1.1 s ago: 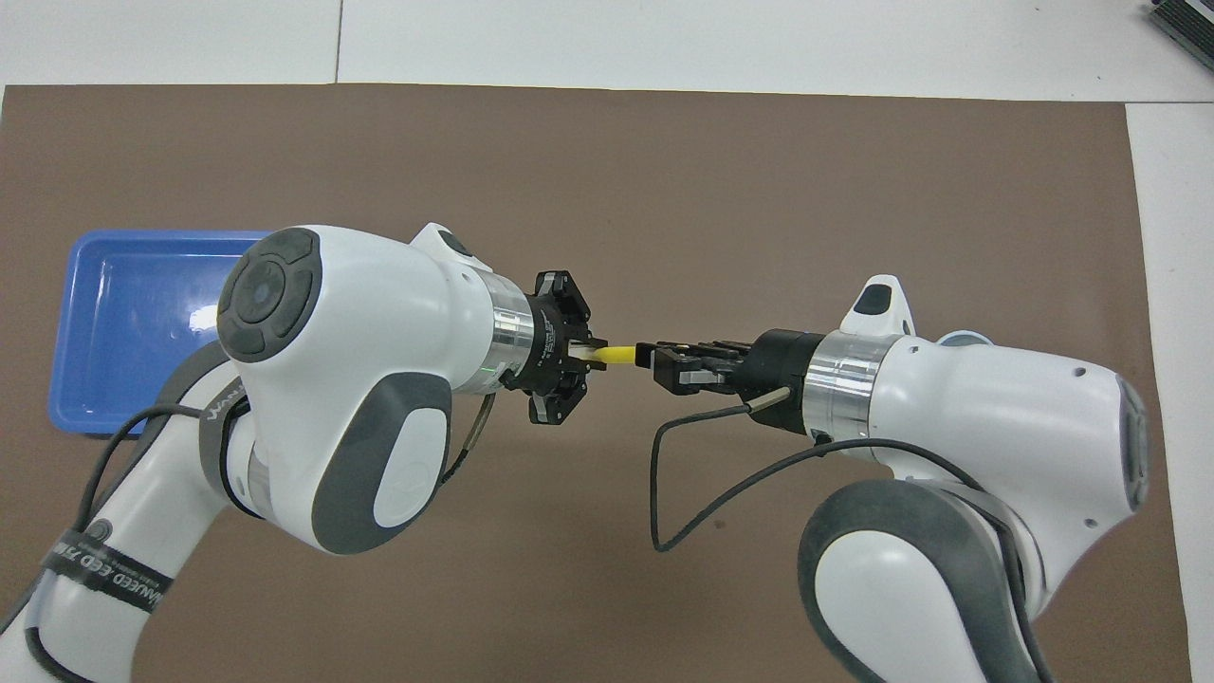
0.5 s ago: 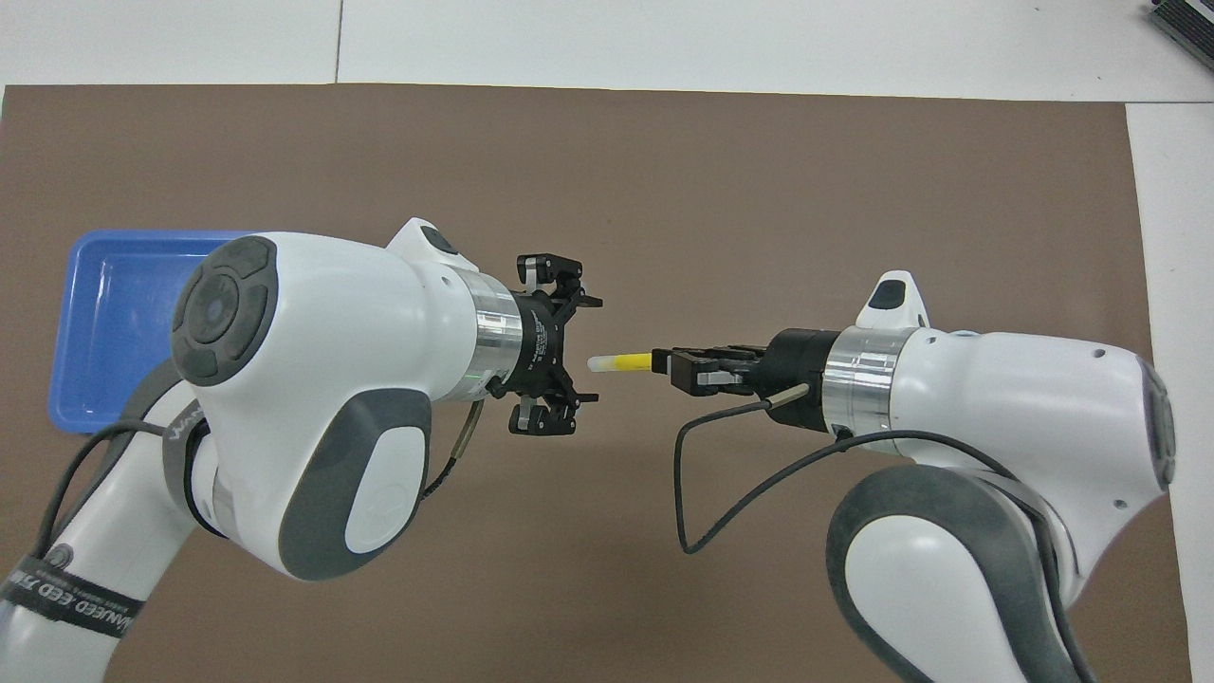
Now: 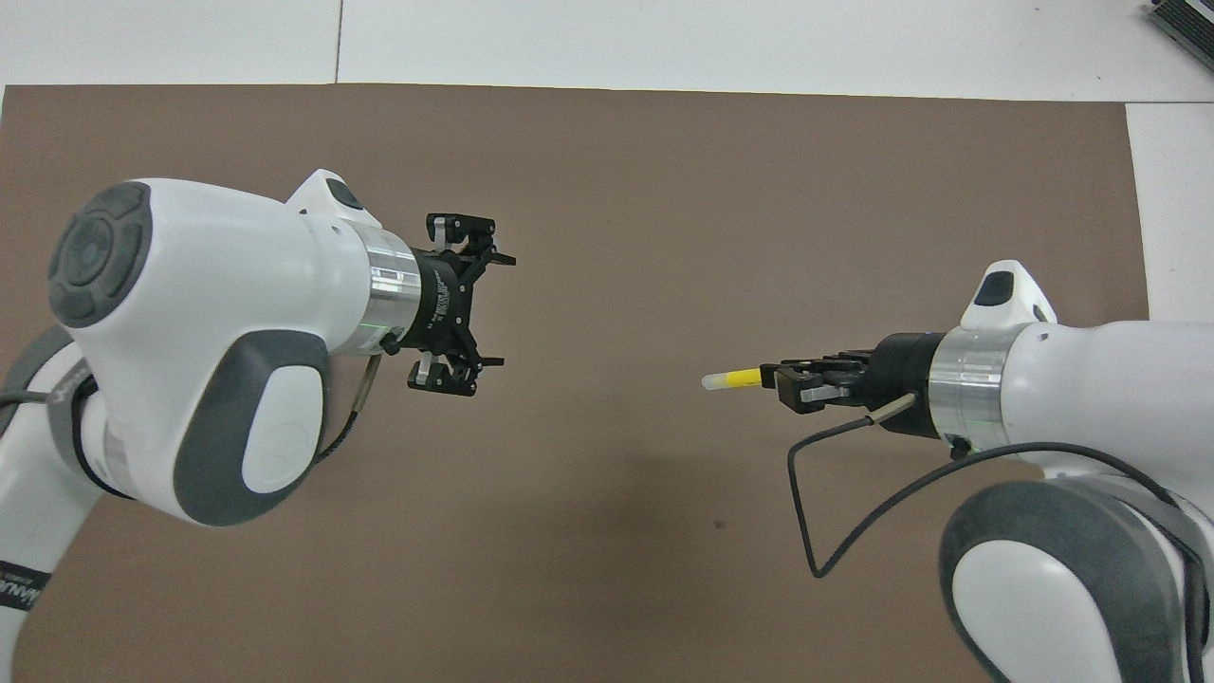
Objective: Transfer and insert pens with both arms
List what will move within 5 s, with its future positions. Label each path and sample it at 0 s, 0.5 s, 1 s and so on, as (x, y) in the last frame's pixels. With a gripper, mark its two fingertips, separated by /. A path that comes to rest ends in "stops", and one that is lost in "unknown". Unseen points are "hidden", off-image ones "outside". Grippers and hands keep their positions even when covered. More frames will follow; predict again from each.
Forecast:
yellow pen: (744, 378) (886, 378) (982, 380) (999, 385) (988, 381) (980, 384) (973, 390) (959, 388) stops
robot's left gripper: (507, 262)/(498, 354) (349, 246)/(319, 332) (266, 281)/(204, 347) (220, 279)/(157, 343) (157, 297)/(66, 332) (94, 322)/outside (115, 322)/(10, 332) (95, 321)/outside (86, 321)/outside (102, 319)/outside (159, 321)/(52, 324)
robot's right gripper: (793, 372)/(777, 376) (943, 366)/(923, 371) (1040, 369)/(1019, 374) (1071, 376)/(1050, 381) (1046, 369)/(1027, 373) (1020, 362)/(1002, 365) (1033, 354)/(979, 361) (1076, 335)/(992, 346) (1132, 314)/(1035, 326) (1156, 309)/(1053, 319) (1174, 308)/(1070, 315)

